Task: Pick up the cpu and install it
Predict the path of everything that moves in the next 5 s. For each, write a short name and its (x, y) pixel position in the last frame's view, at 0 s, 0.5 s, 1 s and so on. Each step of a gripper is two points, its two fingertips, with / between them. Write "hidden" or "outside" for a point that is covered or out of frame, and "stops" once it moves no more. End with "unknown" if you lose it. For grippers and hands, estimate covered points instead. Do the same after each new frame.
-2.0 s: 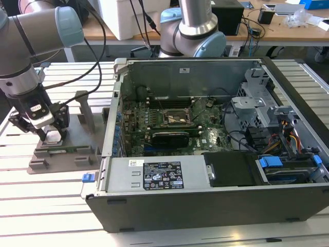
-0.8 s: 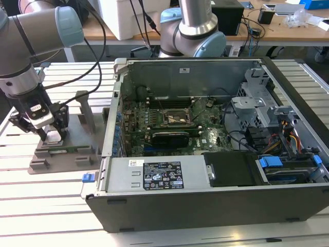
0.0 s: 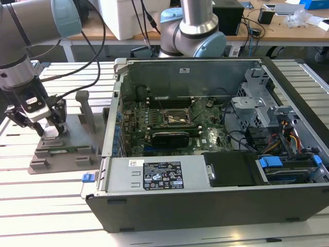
square silver CPU: (51, 133) (49, 129) (45, 123) (43, 120) (41, 118) (40, 115) (38, 112) (36, 109) (34, 105) (31, 101) (29, 97)
gripper: (60, 132)/(43, 134) (58, 129)/(41, 131) (56, 125)/(38, 127) (53, 118)/(35, 121) (52, 116)/(33, 119) (51, 114)/(32, 116) (49, 110)/(30, 113) (47, 106)/(27, 108) (45, 103)/(26, 106) (44, 100)/(23, 102) (41, 96)/(21, 98)

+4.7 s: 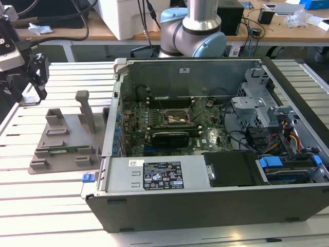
square silver CPU: (30, 100) (28, 95) (25, 89) (22, 84) (20, 81) (18, 78) (16, 74) (15, 72) (22, 71) (35, 70) (46, 70)
gripper: (43, 99)/(23, 101) (40, 93)/(20, 96) (38, 89)/(17, 92) (36, 84)/(14, 86) (34, 81)/(12, 83) (32, 77)/(10, 79) (30, 73)/(7, 75) (29, 71)/(6, 73) (39, 71)/(16, 73) (48, 71)/(26, 73) (60, 71)/(38, 73)

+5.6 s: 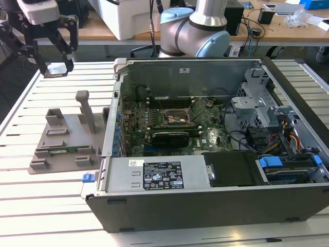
square silver CPU: (57, 69) (70, 69) (82, 69) (94, 69) (105, 68) (117, 68) (128, 68) (136, 68) (144, 68) (152, 67) (161, 68)
gripper: (73, 71)/(51, 73) (81, 70)/(60, 72) (94, 70)/(72, 72) (103, 70)/(81, 72) (114, 70)/(93, 72) (126, 70)/(105, 72) (140, 69)/(120, 71) (148, 69)/(128, 71) (157, 69)/(137, 71) (164, 69)/(144, 71) (171, 70)/(151, 72)

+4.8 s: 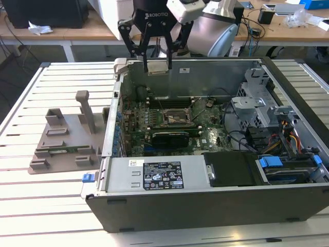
square silver CPU: (157, 67) (165, 69) (169, 72) (172, 73) (174, 75) (175, 76) (177, 78) (180, 79) (182, 81) (184, 83) (184, 85)
gripper: (168, 69)/(148, 71) (175, 71)/(155, 73) (179, 73)/(160, 75) (181, 75)/(162, 77) (183, 76)/(164, 78) (184, 78)/(166, 80) (186, 79)/(168, 81) (188, 80)/(170, 82) (190, 81)/(172, 83) (192, 83)/(174, 84) (192, 86)/(174, 88)

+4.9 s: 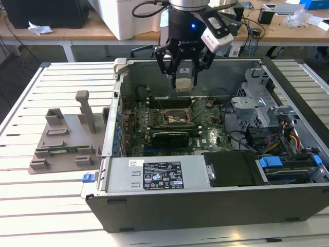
square silver CPU: (184, 84) (184, 87) (183, 89) (183, 89) (183, 91) stops
gripper: (192, 85)/(174, 87) (191, 89)/(174, 91) (191, 89)/(174, 91) (191, 90)/(174, 92) (190, 92)/(174, 94) (190, 93)/(174, 95) stops

